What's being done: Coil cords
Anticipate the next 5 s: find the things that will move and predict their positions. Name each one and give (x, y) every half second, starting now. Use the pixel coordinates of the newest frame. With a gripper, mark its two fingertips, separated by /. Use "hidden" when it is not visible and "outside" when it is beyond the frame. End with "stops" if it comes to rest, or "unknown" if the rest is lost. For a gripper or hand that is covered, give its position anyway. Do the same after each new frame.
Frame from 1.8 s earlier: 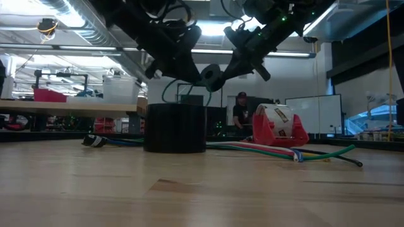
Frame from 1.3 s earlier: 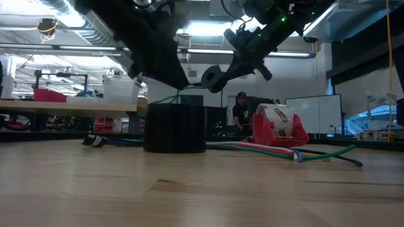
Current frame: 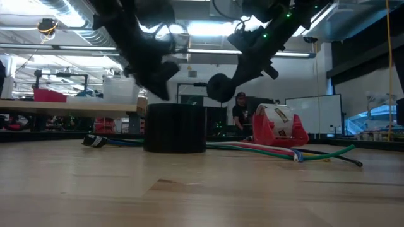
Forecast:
black spool: (221, 88) (218, 48) (215, 9) (211, 9) (210, 12) (211, 14) (214, 18) (216, 21) (215, 20) stops
green cord: (193, 103) (183, 99) (174, 95) (180, 78) (190, 70) (191, 70) (194, 72) (199, 73) (197, 73) (200, 73) (197, 70)
robot's left gripper: (164, 99)/(167, 100) (142, 106)/(146, 108) (140, 109)/(143, 111) (191, 71)/(194, 69) (208, 61)/(211, 56) (206, 54)/(208, 50) (204, 52)/(207, 51) (191, 55)/(196, 56) (188, 59)/(192, 60) (186, 68)/(188, 69) (188, 68)/(188, 68)
robot's right gripper: (233, 86)/(233, 86) (220, 23)/(220, 23) (224, 11)/(224, 11) (222, 10)/(222, 10) (222, 14)/(222, 14) (222, 14)/(222, 14) (227, 21)/(227, 21) stops

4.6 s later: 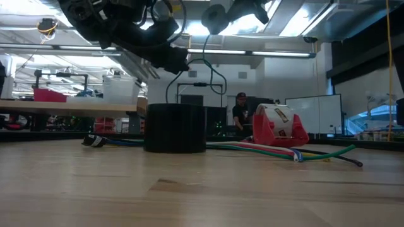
black spool: (215, 20) (214, 17) (213, 14) (213, 14) (212, 14) (212, 14) (212, 14) (212, 14) (212, 14) (222, 8) (236, 3)
green cord: (201, 73) (196, 69) (191, 66) (174, 73) (156, 81) (139, 88) (140, 87) (146, 93) (154, 89) (169, 86) (170, 78)
robot's left gripper: (187, 68)/(188, 69) (189, 67)/(189, 67) (193, 66)/(193, 66) (159, 104)/(159, 104) (107, 120)/(107, 120) (83, 130)/(83, 130) (79, 131)/(81, 132) (85, 132)/(87, 133) (78, 136)/(88, 142) (121, 96)/(127, 101) (110, 61)/(114, 58)
robot's right gripper: (227, 20)/(227, 20) (225, 19)/(225, 19) (223, 15)/(224, 15) (224, 15)/(224, 15) (224, 15)/(224, 15) (224, 15)/(224, 15) (223, 14)/(223, 14) (223, 14)/(223, 14) (223, 14)/(223, 14) outside outside

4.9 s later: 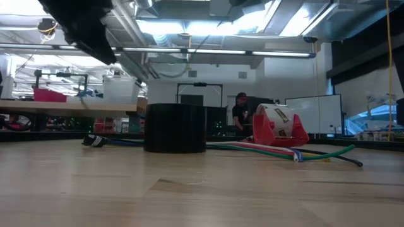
black spool: (236, 1) (234, 9) (241, 6) (281, 28) (284, 49) (251, 32) (242, 27) (248, 19) (272, 21) (264, 25) (249, 29)
green cord: (173, 73) (159, 97) (151, 117) (190, 131) (208, 139) (208, 131) (207, 129) (208, 128) (212, 128) (211, 128) (207, 127)
robot's left gripper: (112, 63)/(116, 62) (110, 59)/(117, 55) (97, 33)/(102, 26) (86, 42)/(91, 36) (92, 53)/(97, 47) (107, 43)/(111, 36) stops
robot's right gripper: outside outside outside (301, 17)/(301, 18) (292, 47)/(293, 47) (262, 35)/(262, 35) (254, 31)/(254, 31) (254, 26)/(254, 27) (285, 27)/(285, 27) (276, 47)/(276, 47) (255, 35)/(255, 36)

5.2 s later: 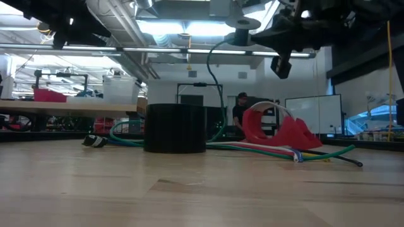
black spool: (242, 31) (228, 28) (214, 26) (207, 20) (209, 9) (210, 9) (211, 32) (212, 55) (214, 75) (217, 86) (218, 90)
green cord: (206, 127) (189, 124) (173, 120) (162, 117) (160, 112) (159, 112) (161, 115) (164, 118) (166, 121) (169, 124) (169, 125)
robot's left gripper: (107, 44)/(111, 36) (140, 40)/(145, 30) (166, 58)/(173, 58) (170, 54)/(178, 52) (173, 50)/(180, 48) (174, 48)/(179, 46) (173, 57)/(173, 57) (171, 59)/(172, 59) (182, 66)/(182, 66) (197, 64)/(197, 64) (201, 74)/(201, 74)
robot's right gripper: (252, 41)/(252, 41) (222, 36)/(222, 36) (216, 33)/(216, 33) (216, 32)/(216, 32) (217, 20)/(217, 20) (217, 19)/(217, 19) (216, 35)/(216, 35) (221, 67)/(221, 67) (227, 79)/(227, 80) (228, 87)/(229, 87) (233, 96)/(233, 96)

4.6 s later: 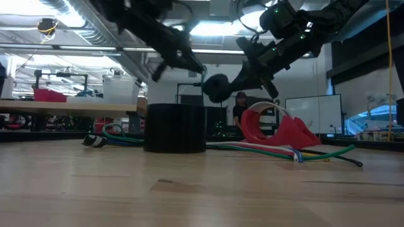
black spool: (217, 88) (219, 90) (221, 92) (224, 96) (226, 98) (225, 97) (221, 93) (217, 85) (215, 79) (213, 74) (211, 63)
green cord: (169, 125) (169, 125) (171, 125) (176, 127) (180, 128) (183, 127) (183, 124) (186, 121) (188, 122) (186, 126) (182, 124)
robot's left gripper: (204, 71)/(204, 71) (196, 76)/(196, 76) (191, 80)/(191, 80) (204, 80)/(204, 80) (202, 83)/(202, 83) (216, 76)/(216, 76) (222, 74)/(222, 74) (228, 68)/(228, 68) (232, 63)/(232, 63) (225, 74)/(225, 74) (213, 83)/(213, 83)
robot's right gripper: (230, 91)/(230, 91) (232, 94)/(232, 94) (231, 93)/(231, 93) (232, 94)/(232, 94) (239, 99)/(239, 99) (238, 98)/(238, 98) (233, 96)/(233, 96) (225, 84)/(225, 84) (225, 77)/(225, 77) (225, 77)/(225, 78) (223, 68)/(223, 68)

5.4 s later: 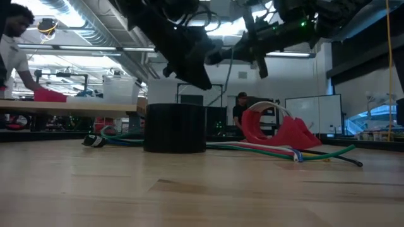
black spool: (211, 52) (213, 48) (213, 47) (211, 42) (210, 37) (210, 34) (210, 33) (210, 32) (210, 31) (210, 26) (210, 24)
green cord: (184, 115) (182, 109) (182, 106) (180, 104) (179, 102) (178, 101) (178, 100) stops
robot's left gripper: (207, 90)/(209, 89) (200, 95)/(203, 94) (208, 86)/(210, 86) (212, 82)/(213, 82) (189, 86)/(192, 85) (151, 65)/(153, 63) (165, 69)/(167, 65) (196, 77)/(198, 75) (210, 78)/(212, 76) (210, 78)/(212, 77) (206, 84)/(208, 83)
robot's right gripper: (223, 54)/(223, 55) (224, 52)/(224, 53) (223, 50)/(223, 51) (220, 37)/(220, 37) (221, 40)/(221, 40) (221, 41)/(221, 41) (221, 41)/(221, 41) (220, 38)/(220, 38) (220, 38)/(220, 38) (220, 33)/(220, 33) (220, 32)/(220, 32)

